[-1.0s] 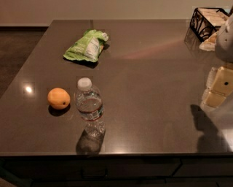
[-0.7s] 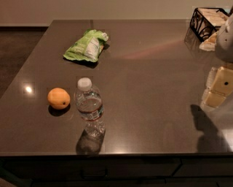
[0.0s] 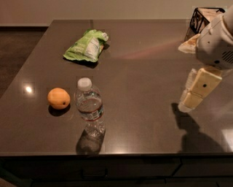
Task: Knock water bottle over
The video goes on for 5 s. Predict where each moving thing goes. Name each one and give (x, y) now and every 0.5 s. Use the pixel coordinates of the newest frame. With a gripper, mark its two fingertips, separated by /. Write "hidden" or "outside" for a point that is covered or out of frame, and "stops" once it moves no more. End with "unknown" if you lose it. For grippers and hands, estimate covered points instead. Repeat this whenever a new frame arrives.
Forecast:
clear plastic water bottle: (90, 107) (90, 107) (90, 107) (90, 107) (90, 107) (97, 97) (104, 87) (119, 74) (130, 68) (137, 68) (140, 68)
robot gripper: (182, 110)/(179, 49) (153, 118)/(151, 55) (121, 126)/(123, 60) (98, 129)/(101, 68) (76, 131)/(80, 76) (82, 112)/(89, 70) (87, 93)/(97, 64) (102, 78)/(109, 55) (114, 74)/(117, 53) (122, 75)/(123, 55) (126, 75)/(126, 56)

